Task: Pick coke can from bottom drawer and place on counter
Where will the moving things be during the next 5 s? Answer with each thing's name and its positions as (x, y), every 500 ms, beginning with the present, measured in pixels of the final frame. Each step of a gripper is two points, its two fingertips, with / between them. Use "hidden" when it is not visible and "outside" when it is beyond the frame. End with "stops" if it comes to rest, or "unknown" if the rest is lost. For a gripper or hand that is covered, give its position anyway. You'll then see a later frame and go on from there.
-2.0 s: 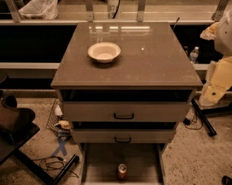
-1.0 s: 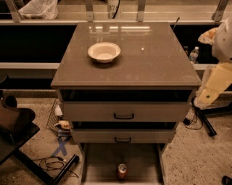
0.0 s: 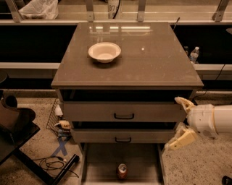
white gripper with yellow fingers: (176, 99)/(166, 147) (176, 104)/(168, 152) (177, 109)/(170, 157) (168, 124)/(162, 167) (160, 138)/(154, 178) (155, 145)/(150, 183) (150, 146)/(145, 182) (137, 149)/(133, 183) (128, 151)/(125, 184) (122, 155)/(119, 184) (114, 161)/(112, 180)

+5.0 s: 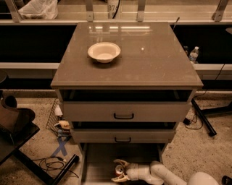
red coke can: (119, 172) (117, 172) (117, 172) (125, 170) (137, 165) (145, 152) (149, 140) (154, 123) (166, 103) (175, 81) (175, 61)
white gripper with yellow fingers: (114, 161)/(112, 180) (113, 164)/(112, 178) (113, 166)/(112, 178) (120, 162)/(118, 175) (132, 155)/(129, 168) (141, 140)/(137, 153) (145, 127)/(140, 141) (150, 109)/(145, 122) (163, 89)/(156, 100) (172, 66)/(164, 78) (172, 45)/(164, 57)

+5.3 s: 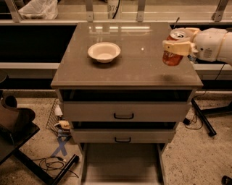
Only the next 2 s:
red coke can: (175, 47) (164, 50) (157, 55) stops
white gripper with yellow fingers: (172, 31)/(163, 43) (162, 35)/(154, 46) (155, 42)/(148, 51) stops

